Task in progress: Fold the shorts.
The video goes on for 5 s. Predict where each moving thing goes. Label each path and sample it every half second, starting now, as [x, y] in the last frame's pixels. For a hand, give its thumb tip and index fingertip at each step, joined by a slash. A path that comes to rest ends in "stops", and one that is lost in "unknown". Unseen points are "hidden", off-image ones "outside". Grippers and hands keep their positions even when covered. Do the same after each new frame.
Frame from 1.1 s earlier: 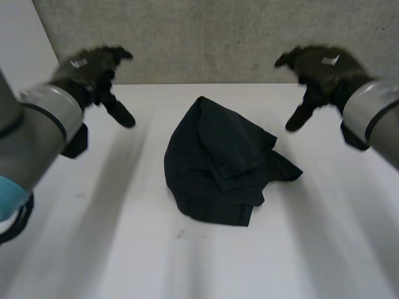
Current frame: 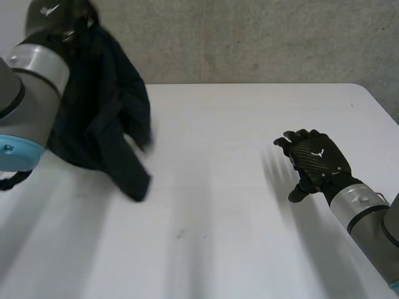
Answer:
dark shorts: [99, 111] [219, 171] [208, 178] [207, 177] [204, 175] [198, 173] [192, 171] [194, 176] [197, 158] [205, 91] [199, 109]
left robot hand: [97, 41]/[99, 26] [274, 191]/[281, 158] [143, 163]/[150, 101] [128, 191]/[134, 161] [133, 173]/[139, 157] [138, 140]/[145, 124] [144, 108]/[150, 91] [148, 110]/[156, 91] [150, 107]/[160, 87] outside [121, 35]/[126, 15]
right robot hand: [292, 199]/[275, 143] [324, 177]/[315, 118] [289, 207]/[264, 145] [232, 182]/[213, 144] [224, 162]/[211, 144] [237, 150]/[224, 131] [250, 138]/[237, 119] [264, 133]/[252, 111] [261, 135]/[249, 125] outside [300, 47]/[287, 32]

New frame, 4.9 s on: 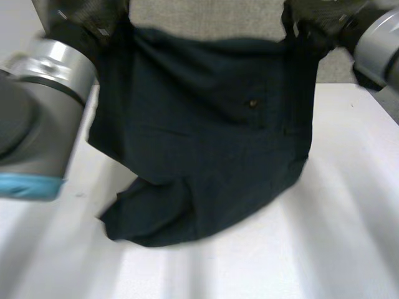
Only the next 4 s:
dark shorts: [203, 125] [185, 47] [200, 116] [208, 192] [218, 187] [224, 178] [224, 177] [221, 174] [253, 183]
left robot hand: [121, 35]/[126, 15] outside [157, 173]/[161, 153] [145, 242]/[151, 223] [161, 172]/[169, 146] [197, 136]/[205, 109] [177, 133]/[195, 88] [159, 173]/[165, 125] [154, 187]/[164, 129]
right robot hand: [300, 47]/[287, 32] outside [266, 169]/[254, 148] [280, 248]/[268, 230] [295, 211]/[283, 192] [301, 166]/[292, 143] [302, 183]/[288, 147] [299, 214]/[288, 187] [340, 169]/[330, 150]

